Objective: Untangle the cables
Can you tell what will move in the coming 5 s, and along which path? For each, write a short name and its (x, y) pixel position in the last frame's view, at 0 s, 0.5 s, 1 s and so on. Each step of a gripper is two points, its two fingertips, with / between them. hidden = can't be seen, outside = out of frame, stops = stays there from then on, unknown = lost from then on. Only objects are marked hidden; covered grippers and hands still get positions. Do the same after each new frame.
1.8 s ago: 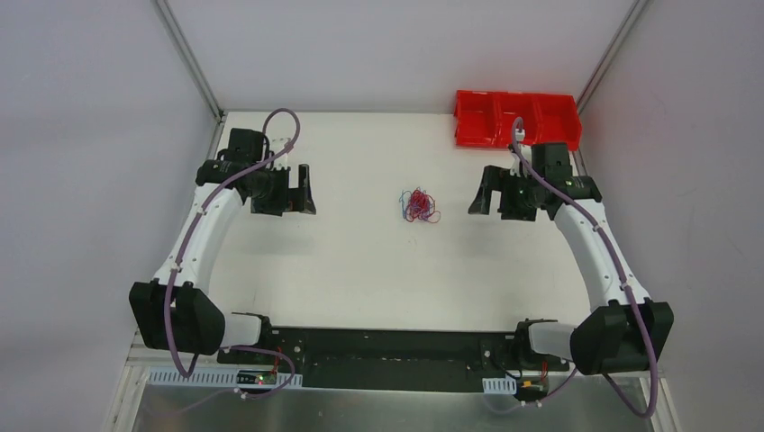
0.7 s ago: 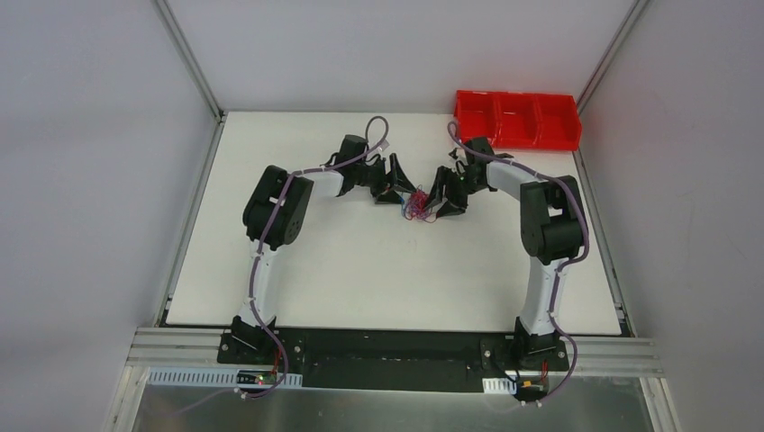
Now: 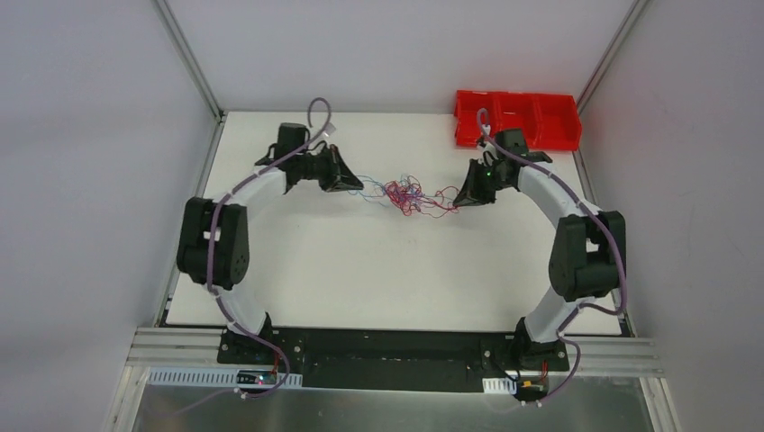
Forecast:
blue cable: (421, 199) (433, 219) (420, 226) (415, 227) (425, 226) (463, 216) (487, 215) (500, 216) (493, 223) (490, 212) (459, 212)
blue cable: (383, 192) (343, 203) (346, 223) (353, 230) (350, 225) (328, 211) (309, 212) (291, 218) (283, 224) (281, 204) (288, 209)
red cable: (408, 197) (379, 212) (374, 225) (375, 229) (371, 227) (367, 217) (355, 220) (348, 222) (342, 231) (343, 223) (348, 223)
tangle of red, pink and blue cables: (412, 197) (385, 210) (381, 224) (382, 228) (381, 225) (376, 216) (367, 213) (358, 214) (356, 217) (353, 196) (351, 202)
robot's left gripper: (363, 185)/(363, 185) (310, 194)/(310, 193) (324, 224)/(336, 216) (343, 223)/(355, 218) (358, 236)/(359, 235) (315, 216)/(316, 216) (269, 215)/(270, 215) (242, 221)/(242, 220) (235, 229)/(236, 228) (239, 211)/(239, 210) (265, 203)/(266, 203)
robot's right gripper: (455, 204)/(455, 204) (487, 207)/(487, 207) (454, 214)/(476, 217) (386, 210)/(406, 212) (380, 230)/(390, 230) (448, 212)/(448, 212) (496, 202)/(497, 202) (534, 201)/(534, 201) (540, 196)/(540, 196) (547, 168)/(547, 168) (478, 168)/(501, 173)

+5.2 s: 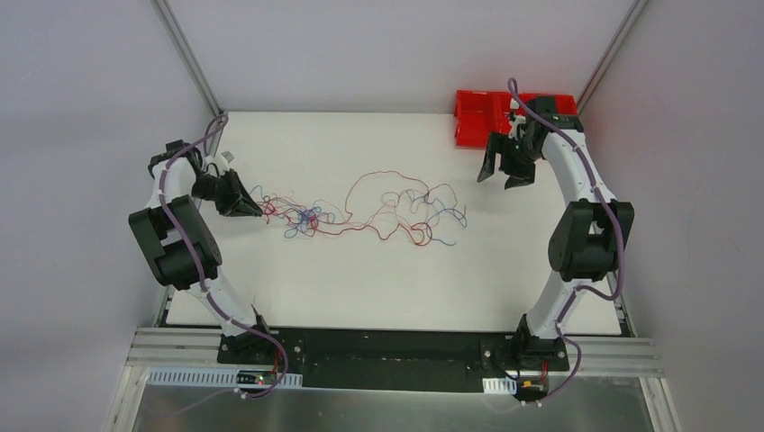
blue cable: (439, 215) (439, 215) (442, 215) (514, 185) (580, 134) (574, 111) (571, 102) (561, 93) (560, 120) stops
blue cable: (292, 216) (292, 216) (292, 216) (280, 221) (276, 222) (283, 222) (285, 222) (285, 222) (287, 222) (301, 223) (314, 224)
red cable: (351, 226) (351, 226) (351, 226) (344, 224) (333, 226) (337, 229) (338, 229) (338, 229) (339, 229) (347, 231) (354, 232)
tangle of red, pink and blue cables: (351, 209) (351, 209) (351, 209) (344, 215) (323, 214) (330, 215) (332, 215) (332, 215) (333, 215) (341, 216) (349, 217)
robot's left gripper: (261, 212)/(262, 211) (259, 213)/(260, 212) (259, 215)/(260, 214) (244, 222)/(245, 222) (240, 224)/(242, 223) (267, 215)/(286, 204) (280, 208)/(299, 195) (280, 205)/(300, 190) (281, 204)/(300, 188) (277, 205)/(297, 189) (289, 223)/(301, 214)
robot's right gripper: (479, 180)/(504, 186) (459, 217)/(478, 219) (462, 225)/(463, 225) (540, 189)/(540, 189) (607, 116)/(607, 116) (599, 97)/(599, 97) (591, 85)/(591, 85) (578, 87)/(578, 87) (575, 97)/(575, 97) (555, 110)/(574, 110) (498, 115)/(528, 116)

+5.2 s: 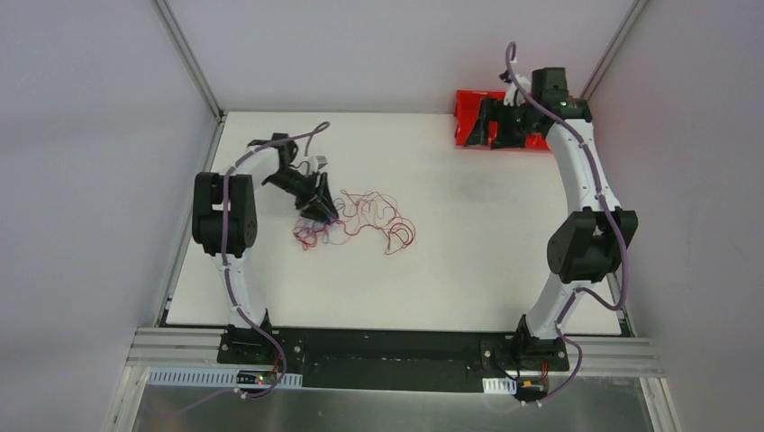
blue cable: (319, 224) (345, 226) (344, 227) (344, 231) (344, 233) (344, 233) (344, 233) (347, 228) (352, 209) (338, 167) (296, 106)
red cable: (357, 233) (387, 237) (387, 237) (387, 237) (387, 237) (387, 237) (387, 237) (387, 235) (389, 226) (392, 214) (383, 203)
tangle of red, pink and blue cables: (352, 217) (378, 217) (378, 217) (379, 218) (380, 218) (380, 218) (380, 218) (381, 218) (390, 213) (407, 206) (420, 204)
robot's left gripper: (331, 220)/(338, 216) (310, 202)/(320, 194) (308, 238)/(325, 225) (322, 240)/(330, 234) (320, 234)/(332, 226) (316, 233)/(329, 232) (314, 226)/(325, 232) (324, 238)/(325, 239) (323, 201)/(324, 202) (308, 140)/(308, 140) (244, 51)/(244, 51)
robot's right gripper: (466, 144)/(491, 145) (417, 193)/(436, 194) (369, 216)/(391, 210) (360, 220)/(381, 212) (370, 221)/(382, 215) (371, 220)/(382, 215) (371, 221)/(382, 215) (372, 220)/(383, 215) (387, 212)/(397, 207) (410, 206)/(420, 202) (426, 203)/(436, 199)

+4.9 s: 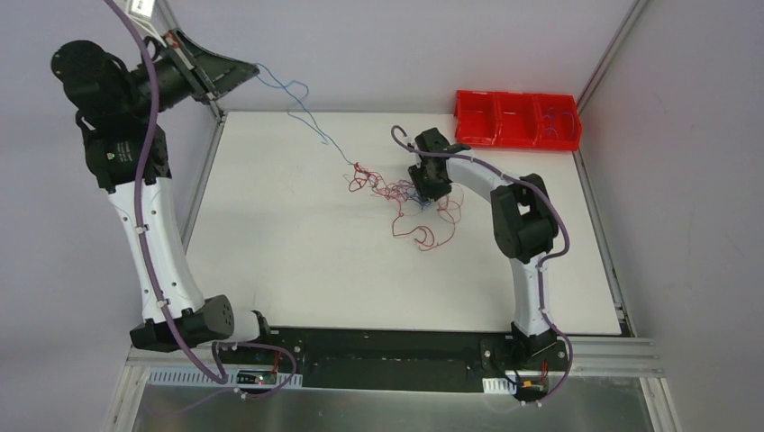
blue cable: (304, 112) (256, 74) (260, 77) (297, 97) (304, 95) (300, 93) (348, 143) (397, 210) (445, 166) (537, 100) (557, 106)
red cable: (392, 206) (332, 180) (302, 173) (309, 188) (330, 203) (334, 216) stops
robot's left gripper: (256, 63)/(256, 63) outside (211, 31)/(211, 30) (266, 49)/(266, 49) (268, 30)/(268, 30) (270, 40)/(270, 39) (327, 112)/(327, 112) (371, 153)/(371, 152) (335, 131)/(343, 120) (329, 134)/(341, 127) (328, 140)/(340, 131)
robot's right gripper: (424, 203)/(435, 199) (431, 204)/(442, 199) (418, 208)/(439, 200) (351, 164)/(371, 140) (330, 184)/(334, 179) (366, 204)/(384, 187) (391, 156)/(412, 125) (369, 175)/(374, 163) (428, 131)/(428, 131) (563, 50)/(563, 50) (584, 57)/(584, 57)

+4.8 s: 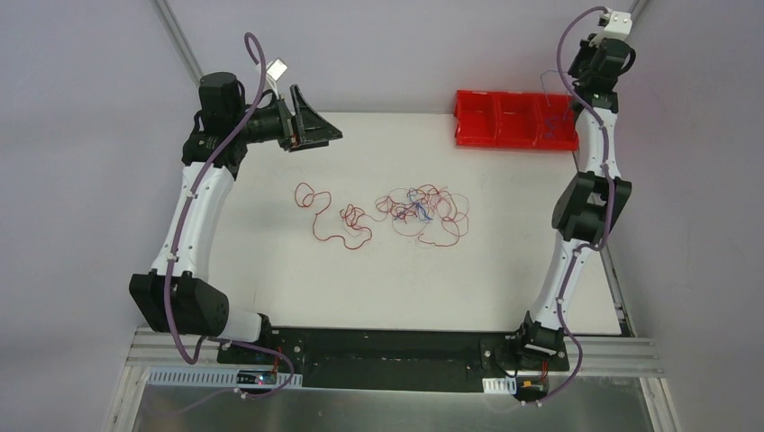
blue cable: (555, 105) (561, 107) hidden (561, 125) stops
red cable: (334, 216) (334, 216) (334, 216) (334, 216) (334, 216) (339, 222) (329, 201) (309, 170) (291, 162) (302, 157) (304, 153)
robot's left gripper: (328, 139)/(341, 131) (327, 142)/(340, 131) (326, 144)/(339, 132) (299, 177)/(318, 163) (295, 197)/(317, 185) (321, 201)/(335, 197) (318, 171)/(319, 171) (245, 52)/(247, 53) (253, 61)/(254, 61) (275, 74)/(275, 74) (272, 62)/(273, 62)
robot's right gripper: (582, 53)/(582, 53) (590, 61)/(591, 62) (570, 72)/(590, 77) (510, 72)/(541, 68) (398, 184)/(416, 179) (388, 222)/(405, 218) (404, 225)/(412, 223) (414, 226)/(416, 225) (420, 232)/(424, 230) (392, 218)/(405, 196) (337, 224)/(355, 203)

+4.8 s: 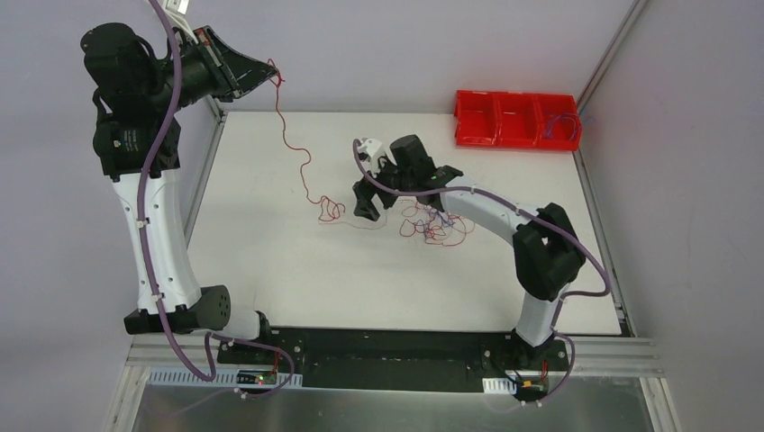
red cable: (304, 158) (302, 144) (298, 138) (292, 133) (288, 131) (285, 149) (255, 162) (251, 192) (268, 227) stops
robot's left gripper: (274, 66)/(275, 66) (272, 57)/(273, 57) (267, 46)/(268, 45) (234, 36)/(235, 36) (161, 37)/(162, 36) (187, 59)/(188, 59) (225, 73)/(225, 72) (252, 104)/(253, 103) (284, 212)/(285, 211) (260, 224)/(275, 213) (240, 213)/(256, 196)
robot's right gripper: (355, 213)/(371, 190) (317, 232)/(334, 212) (317, 212)/(336, 192) (346, 207)/(346, 207) (424, 201)/(425, 201) (426, 229)/(434, 219) (412, 199)/(423, 185) (373, 200)/(388, 182) (361, 202)/(377, 184) (315, 222)/(331, 203) (284, 225)/(302, 212)

